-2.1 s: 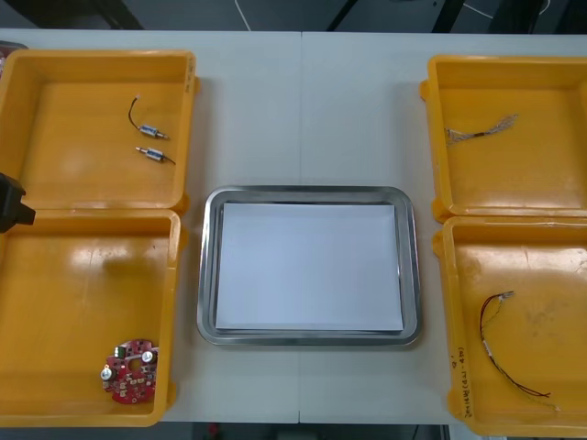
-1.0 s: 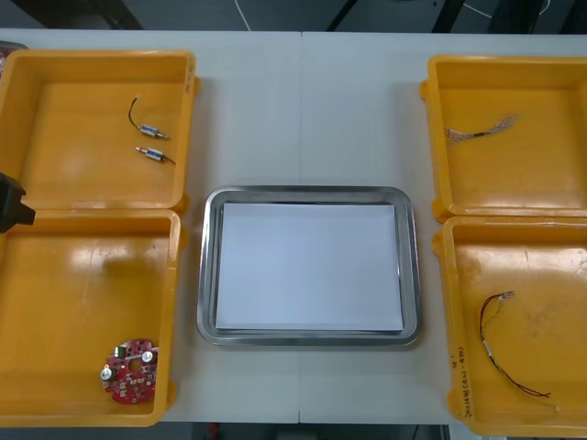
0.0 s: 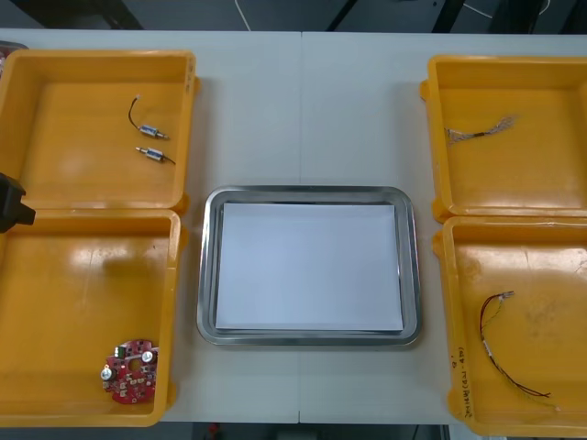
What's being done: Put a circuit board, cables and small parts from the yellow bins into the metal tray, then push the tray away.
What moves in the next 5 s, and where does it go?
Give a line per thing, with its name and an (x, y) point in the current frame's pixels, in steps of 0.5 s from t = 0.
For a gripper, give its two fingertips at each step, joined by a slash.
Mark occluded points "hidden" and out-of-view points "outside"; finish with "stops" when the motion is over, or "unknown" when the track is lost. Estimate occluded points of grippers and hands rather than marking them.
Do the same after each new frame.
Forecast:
robot's left gripper: (29, 220)/outside (29, 220)/outside (29, 220)/outside (29, 220)/outside (29, 220)/outside (32, 233)/outside (43, 242)/(9, 241) (51, 285)/(17, 283) (63, 339)/(28, 336) (86, 351)/(54, 348) (99, 359)/(67, 356)
robot's right gripper: outside outside outside outside outside outside (585, 311)/outside (560, 318)/outside (530, 328)/(564, 329) (509, 332)/(541, 332) (498, 341)/(529, 341)

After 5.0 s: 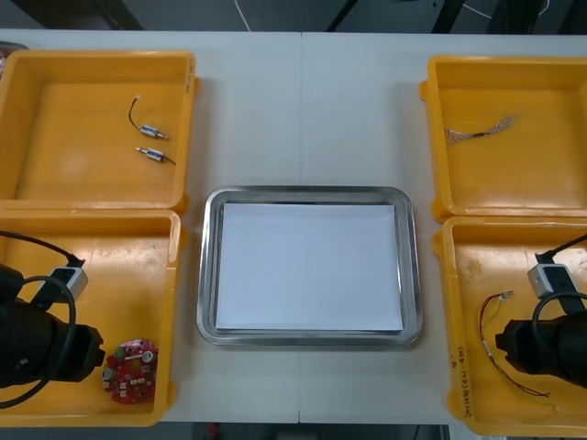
red circuit board: (131, 371) (131, 371) (131, 371) (131, 371) (130, 371) (128, 370) (103, 356) (84, 306) (114, 260) (163, 261) (190, 274)
long multicoloured cable: (501, 351) (501, 351) (501, 351) (501, 351) (504, 352) (512, 355) (549, 350) (579, 292) (585, 258) (581, 262) (574, 262)
robot's left gripper: (99, 359)/(67, 356) (115, 358)/(85, 355) (117, 360)/(88, 358) (120, 370)/(91, 368) (114, 371)/(94, 370) (110, 368)/(101, 368) (85, 359)/(75, 360) (59, 305)/(49, 305) (87, 251)/(77, 250) (143, 259)/(133, 258) (201, 274)/(192, 272)
robot's right gripper: (498, 341)/(529, 341) (486, 348)/(516, 347) (480, 356)/(510, 354) (477, 354)/(506, 352) (486, 354)/(497, 354) (495, 357)/(496, 357) (535, 342)/(536, 342) (583, 298)/(584, 298) outside (580, 267)/(581, 267) (568, 268)/(569, 267)

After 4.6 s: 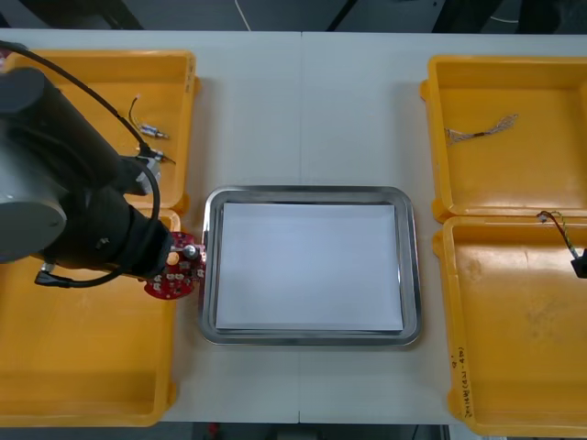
red circuit board: (171, 265) (195, 277) (219, 288) (244, 300) (248, 298) stops
long multicoloured cable: (577, 261) (573, 262) (569, 263) (565, 264) (565, 264) (562, 261) (542, 253) (483, 247) (407, 247) (359, 257) (350, 270)
robot's left gripper: (152, 263)/(142, 261) (210, 278)/(201, 275) (231, 288)/(222, 285) (228, 296)/(220, 293) (234, 295)/(224, 293) (248, 294)/(219, 289) (243, 287)/(213, 282) (191, 225)/(159, 230) (121, 183)/(89, 193) (99, 141)/(70, 156) (102, 109)/(74, 125)
robot's right gripper: (575, 267)/(575, 266) (567, 268)/(568, 267) (563, 267)/(564, 267) (563, 267)/(564, 266) (563, 267)/(564, 266) (562, 263)/(563, 263) (540, 256)/(540, 255) (485, 250)/(485, 249) (393, 251)/(393, 250) (363, 260)/(363, 259) (357, 275)/(357, 274)

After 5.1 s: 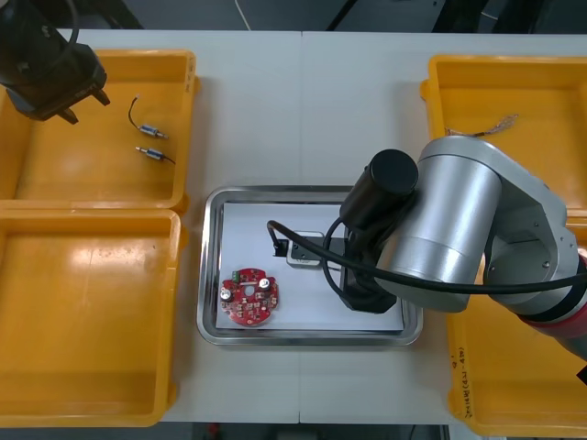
small silver motor with wire: (148, 128) (148, 128) (148, 128) (148, 128) (148, 128) (149, 129) (142, 126) (130, 113) (139, 112) (176, 144) (214, 175)
robot's left gripper: (106, 105)/(78, 121) (127, 100)/(104, 117) (150, 111)/(129, 127) (162, 122)/(141, 138) (166, 130)/(146, 145) (159, 134)/(153, 139) (159, 132)/(152, 138) (132, 119)/(125, 125) (145, 97)/(136, 102) (188, 126)/(177, 129) (223, 178)/(213, 181)
robot's right gripper: (352, 272)/(353, 272) (342, 284)/(342, 283) (342, 294)/(342, 293) (343, 301)/(344, 291) (344, 308)/(345, 277) (366, 284)/(370, 253) (371, 227)/(382, 192) (434, 171)/(455, 138) (502, 142)/(531, 117) (523, 136)/(556, 121) (523, 122)/(557, 121)

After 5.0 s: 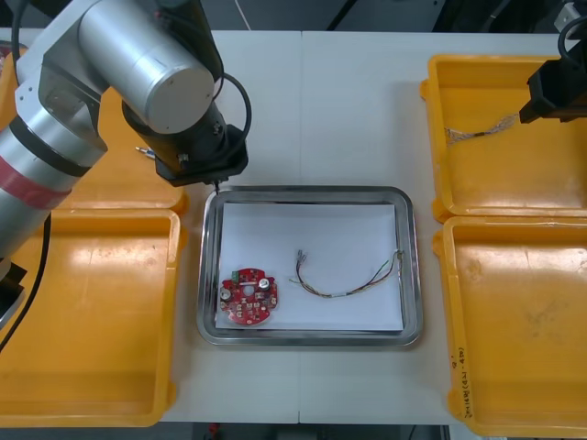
small silver motor with wire: (214, 175) (234, 221) (244, 231) (253, 233) stops
thin white twisted cable: (481, 132) (481, 132) (481, 132) (481, 132) (481, 132) (481, 132) (481, 132) (481, 132) (481, 133) (483, 133) (497, 123)
robot's left gripper: (223, 178)/(213, 181) (244, 221)/(234, 222) (258, 236)/(249, 237) (267, 237)/(243, 238) (270, 231)/(241, 235) (241, 192)/(211, 201) (189, 155)/(158, 169) (157, 135)/(130, 153) (147, 123)/(125, 143) (148, 129)/(129, 150) (167, 137)/(150, 157)
robot's right gripper: (523, 122)/(557, 121) (516, 105)/(549, 117) (494, 86)/(516, 108) (490, 87)/(507, 110) (469, 110)/(479, 134) (464, 128)/(471, 151) (461, 130)/(467, 154) (459, 131)/(465, 155) (462, 143)/(463, 144) (465, 148)/(465, 149) (488, 134)/(488, 134)

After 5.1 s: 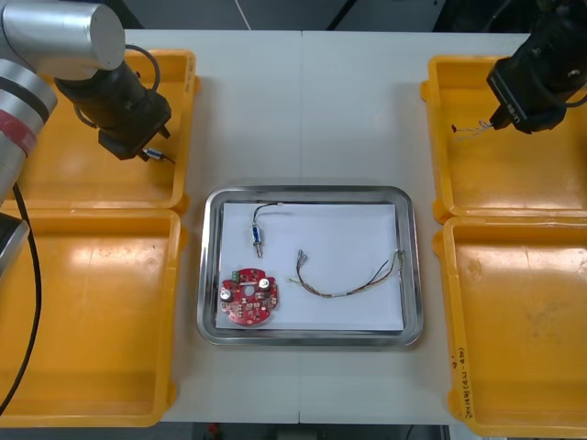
thin white twisted cable: (501, 119) (526, 115) (530, 109) (508, 120) (476, 137) (404, 181) (347, 218) (347, 227) stops
small silver motor with wire: (155, 155) (155, 155) (159, 156) (159, 151) (158, 144) (156, 129) (154, 116) (155, 115) (155, 115) stops
robot's left gripper: (167, 140)/(149, 160) (166, 149)/(149, 168) (163, 154)/(158, 161) (164, 154)/(159, 160) (162, 143)/(156, 150) (155, 124)/(148, 131) (161, 115)/(152, 121) stops
robot's right gripper: (494, 129)/(494, 129) (524, 120)/(525, 121) (529, 108)/(529, 108) (532, 119)/(532, 119) (483, 159)/(483, 159) (403, 197)/(403, 196) (355, 221)/(355, 220) (352, 222)/(352, 222) (354, 238)/(356, 212) (358, 241)/(359, 212) (409, 232)/(414, 200)

